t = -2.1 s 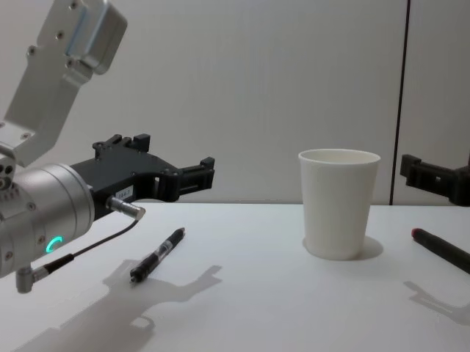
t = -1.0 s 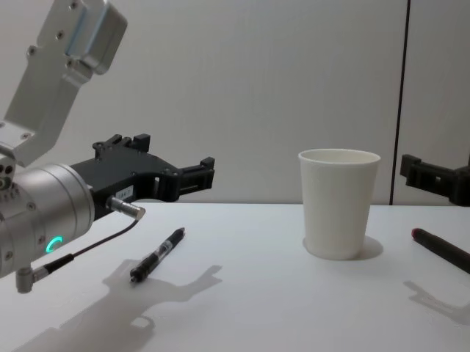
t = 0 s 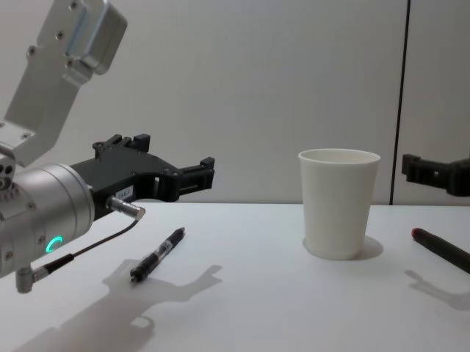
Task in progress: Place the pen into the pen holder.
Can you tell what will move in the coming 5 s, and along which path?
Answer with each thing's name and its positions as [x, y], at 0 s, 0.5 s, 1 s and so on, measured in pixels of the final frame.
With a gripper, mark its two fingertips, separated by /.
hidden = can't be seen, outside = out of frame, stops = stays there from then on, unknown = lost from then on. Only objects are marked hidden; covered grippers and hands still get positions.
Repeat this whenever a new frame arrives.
right gripper: [405, 164]/[469, 156] [421, 163]/[469, 156] [418, 178]/[469, 171] [405, 200]/[469, 193] [400, 217]/[464, 209] [395, 234]/[459, 225] [394, 242]/[458, 232] [396, 243]/[459, 234] [398, 243]/[456, 235] [400, 243]/[452, 235] [403, 243]/[447, 235]

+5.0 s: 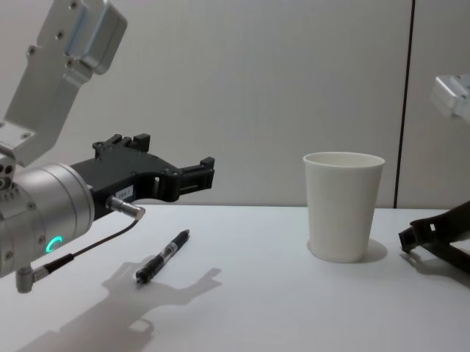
black marker with red ends: [449, 252] [450, 254] [449, 255] [449, 256] [448, 251] [446, 217] [444, 184] [440, 141] [430, 100] [386, 63] [334, 42]
right gripper: [403, 243]/[447, 235] [406, 242]/[442, 235] [409, 241]/[437, 235] [411, 241]/[432, 235] [413, 233]/[428, 228] [412, 195]/[427, 191] [410, 158]/[425, 154] [408, 111]/[423, 108] [399, 66]/[414, 64] [357, 24]/[373, 22] [305, 1]/[322, 1]

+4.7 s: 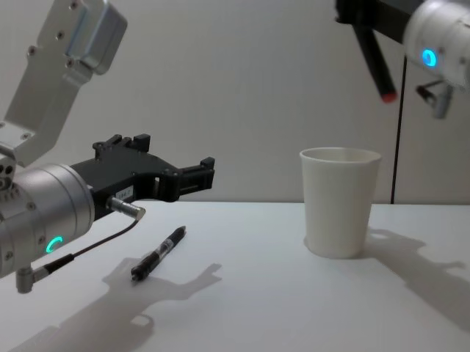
black marker with red ends: [366, 45] [313, 40] [317, 55] [321, 70] [325, 85] [323, 102] [322, 115] [322, 126] [329, 148] [338, 180] [335, 183]
right gripper: [338, 4]/[355, 1] [283, 0]/[300, 0] [288, 15]/[305, 14] [293, 31]/[310, 29] [297, 46]/[315, 43] [295, 64]/[313, 61] [294, 77]/[311, 74] [293, 87]/[311, 84] [289, 92]/[314, 87] [279, 96]/[325, 87] [275, 88]/[339, 76]

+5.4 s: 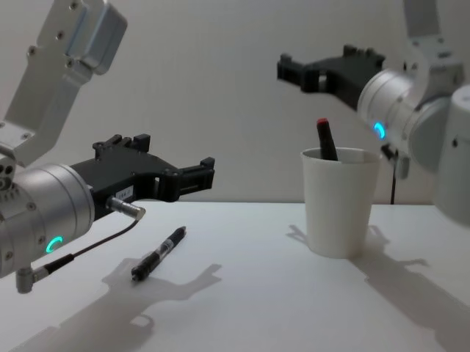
left gripper: [209, 171]/[144, 146] [209, 171]/[144, 146] [209, 171]/[144, 146] [209, 171]/[144, 146] [217, 174]/[153, 148] [221, 192]/[158, 167] [204, 210]/[142, 191] [189, 231]/[129, 214] [185, 251]/[127, 234] [181, 261]/[124, 247] [176, 266]/[121, 254]
right gripper: [283, 67]/[349, 56] [344, 36]/[413, 26] [358, 56]/[427, 46] [380, 93]/[449, 84] [396, 133]/[465, 124] [403, 161]/[469, 152] [404, 166]/[469, 157] stops

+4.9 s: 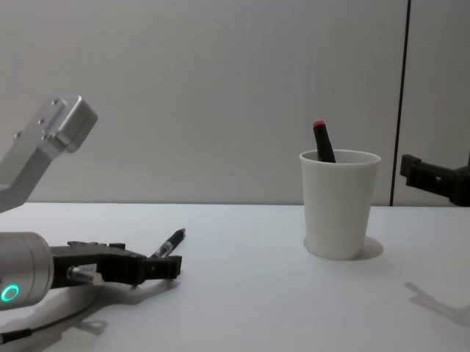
black ballpoint pen: [158, 254] [158, 254] [160, 255] [161, 255] [161, 255] [161, 254] [161, 253] [161, 253] [161, 251] [161, 232] [166, 157]
left gripper: [178, 266]/[120, 254] [169, 264]/[123, 254] [166, 263]/[126, 254] [163, 263]/[129, 255] [160, 262]/[131, 255] [158, 262]/[134, 256] [156, 261]/[136, 257] [154, 261]/[137, 257] [153, 260]/[138, 256] [153, 241]/[138, 238] [159, 167]/[144, 164]

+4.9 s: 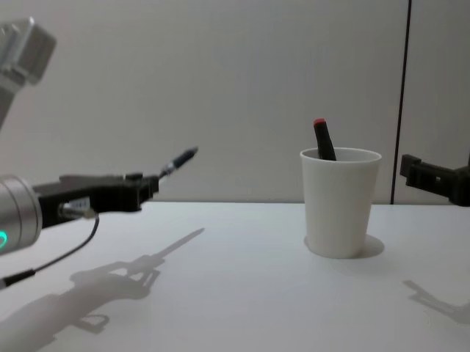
black ballpoint pen: [162, 175] [183, 86] [219, 29] [238, 32] [237, 39] [232, 34] [236, 37] [243, 42] stops
left gripper: [156, 186]/[140, 183] [176, 98]/[161, 96] [213, 41]/[197, 39] [231, 45]/[216, 41] [229, 54]/[214, 50] [224, 50]/[209, 45] [228, 53]/[212, 49] [234, 58]/[219, 54] stops
right gripper: [405, 166]/[469, 157] [402, 162]/[468, 155] [388, 138]/[453, 140] [365, 93]/[427, 115] [351, 55]/[397, 88] [337, 33]/[376, 79] [307, 6]/[328, 60] [278, 0]/[295, 50] [262, 0]/[278, 53] [252, 0]/[267, 54] [251, 0]/[268, 54]

